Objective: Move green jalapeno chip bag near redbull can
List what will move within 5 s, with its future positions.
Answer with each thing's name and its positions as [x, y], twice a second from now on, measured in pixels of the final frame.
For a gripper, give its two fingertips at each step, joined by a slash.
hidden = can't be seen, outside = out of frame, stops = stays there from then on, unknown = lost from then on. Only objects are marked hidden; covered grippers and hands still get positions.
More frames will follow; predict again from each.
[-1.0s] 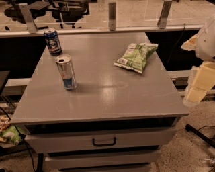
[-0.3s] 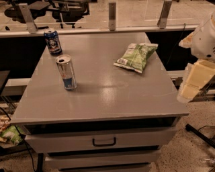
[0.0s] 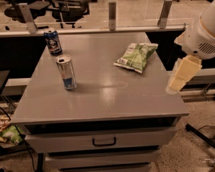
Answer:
green jalapeno chip bag: [136, 57] [136, 57] [136, 57] [136, 57] [136, 57] [135, 56] [132, 56] [129, 56] [124, 56] [115, 60] [105, 65]
robot gripper with yellow fingers: [171, 92]/[175, 42] [157, 80]/[168, 39] [145, 71]/[160, 39] [136, 68]/[149, 41] [132, 69]/[143, 44] [130, 70]/[140, 47] [129, 69]/[137, 53] [129, 68]/[134, 58] [126, 67]/[130, 60] [118, 72]/[121, 64] [110, 76]/[113, 69]

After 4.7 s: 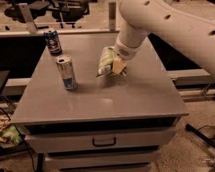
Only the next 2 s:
green jalapeno chip bag: [112, 62] [102, 67] [96, 70] [92, 73] [89, 76]
robot gripper with yellow fingers: [115, 74]/[118, 66] [107, 78]/[110, 70] [101, 81]/[104, 73] [98, 84]/[101, 73] [96, 86]/[101, 68]

